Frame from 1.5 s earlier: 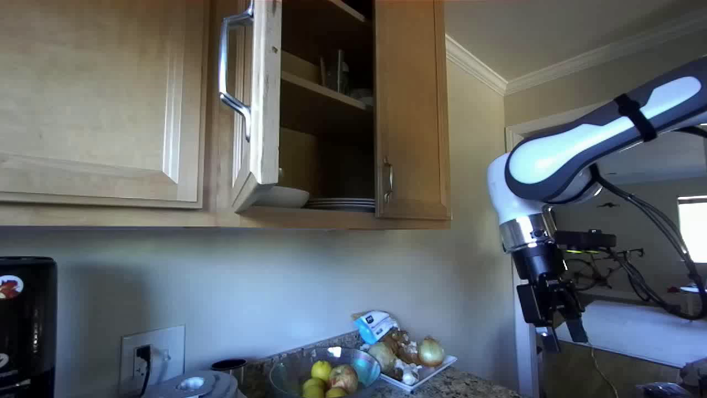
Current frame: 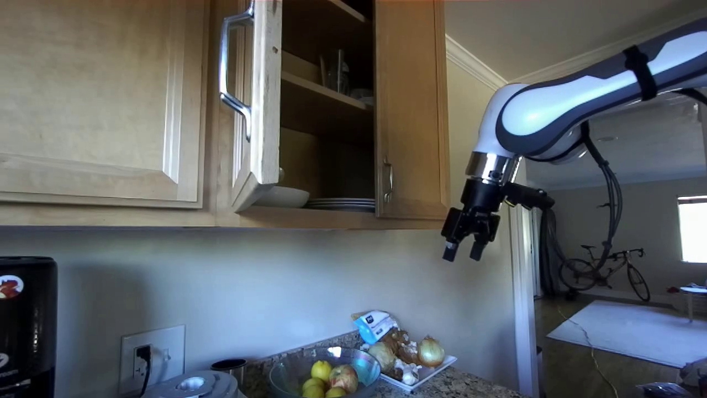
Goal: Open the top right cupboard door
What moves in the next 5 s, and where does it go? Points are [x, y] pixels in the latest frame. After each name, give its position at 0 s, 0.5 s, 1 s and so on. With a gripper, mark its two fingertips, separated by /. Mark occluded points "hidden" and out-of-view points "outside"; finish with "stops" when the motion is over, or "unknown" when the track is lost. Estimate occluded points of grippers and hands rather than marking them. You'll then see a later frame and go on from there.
wooden cupboard door: [411, 107] [411, 107] [411, 107] [411, 107] [411, 107] [411, 107] [412, 107] [422, 106] [440, 105] [456, 104] [473, 104]
gripper: [474, 260]/[449, 260] [433, 219]/[409, 216] [417, 194]/[394, 189] [408, 180]/[385, 175] [400, 180]/[377, 177] [392, 185]/[378, 183] [389, 188]/[385, 187] [403, 186]/[399, 186] [471, 182]/[467, 182] [552, 209]/[543, 217] [587, 255]/[585, 273]

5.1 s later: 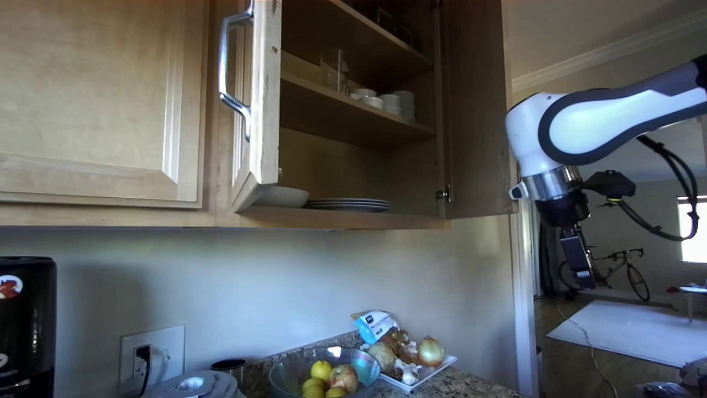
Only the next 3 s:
wooden cupboard door: [477, 104] [481, 104] [486, 105] [487, 105] [487, 105] [497, 106] [507, 106]
gripper: [587, 268]/[590, 288] [577, 299]/[595, 322] [547, 279]/[553, 295] [526, 262]/[520, 271] [530, 248]/[515, 253] [551, 247]/[528, 251] [558, 259]/[531, 263]

